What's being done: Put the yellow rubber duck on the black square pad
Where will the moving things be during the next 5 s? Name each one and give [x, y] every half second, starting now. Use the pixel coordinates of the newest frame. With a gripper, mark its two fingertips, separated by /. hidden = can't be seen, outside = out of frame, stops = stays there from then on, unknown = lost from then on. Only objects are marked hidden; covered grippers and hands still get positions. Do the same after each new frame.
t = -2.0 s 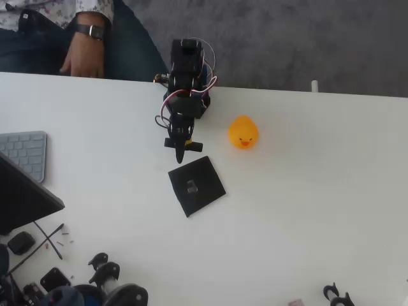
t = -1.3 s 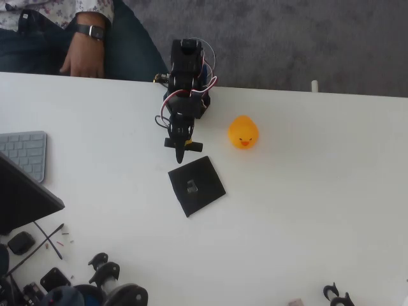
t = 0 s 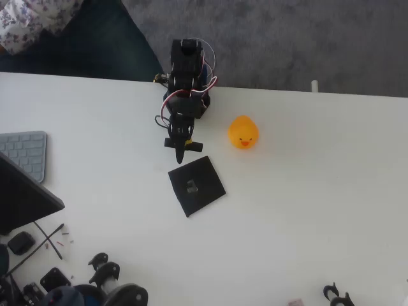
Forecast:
black robot gripper: [180, 160]/[180, 163] [180, 160]/[180, 163] [178, 146]/[178, 148] [178, 141]/[178, 143] [178, 153]/[177, 155] [176, 159]/[176, 161] [175, 161]/[176, 163] [175, 161]/[177, 163] [175, 161]/[177, 163] [205, 155]/[209, 156] [239, 138]/[246, 138]

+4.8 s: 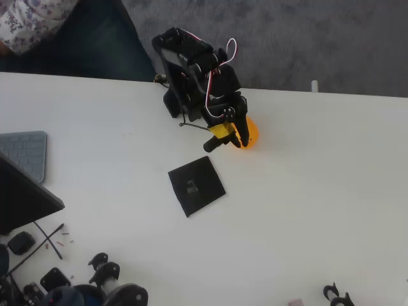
black robot gripper: [239, 147]/[245, 146] [240, 126]/[247, 125] [244, 123]/[256, 122] [249, 121]/[264, 120] [250, 120]/[270, 118] [246, 122]/[270, 121] [250, 128]/[273, 127] [251, 129]/[273, 128] [250, 127]/[273, 126] [249, 124]/[272, 124] [248, 122]/[272, 121]

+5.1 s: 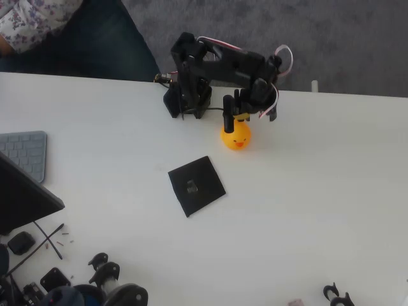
yellow rubber duck: [236, 134] [236, 134] [236, 134] [236, 134] [235, 134] [235, 135] [236, 135] [238, 136] [237, 136] [237, 137] [235, 157]
black robot gripper: [248, 121]/[272, 120] [241, 122]/[263, 122] [229, 126]/[251, 127] [226, 123]/[249, 123] [226, 122]/[248, 122] [226, 125]/[248, 126] [228, 128]/[250, 129] [230, 131]/[252, 131] [232, 132]/[251, 132] [235, 133]/[249, 132] [232, 149]/[244, 153]

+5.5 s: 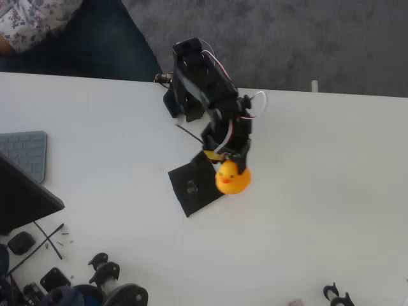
yellow rubber duck: [233, 177] [195, 172] [191, 173] [191, 175] [191, 180] [191, 182] [189, 187] stops
black robot gripper: [229, 164]/[240, 174] [192, 163]/[200, 173] [188, 167]/[196, 176] [188, 168]/[196, 177] [188, 173]/[196, 182] [188, 173]/[198, 184] [186, 167]/[205, 180] [185, 153]/[203, 167] [185, 157]/[198, 169] [177, 160]/[184, 168] [169, 163]/[171, 167]

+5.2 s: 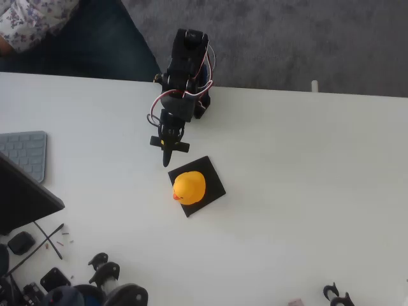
black robot gripper: [166, 164]/[165, 166] [175, 164]/[175, 167] [181, 164]/[181, 167] [181, 164]/[181, 167] [180, 163]/[180, 165] stops

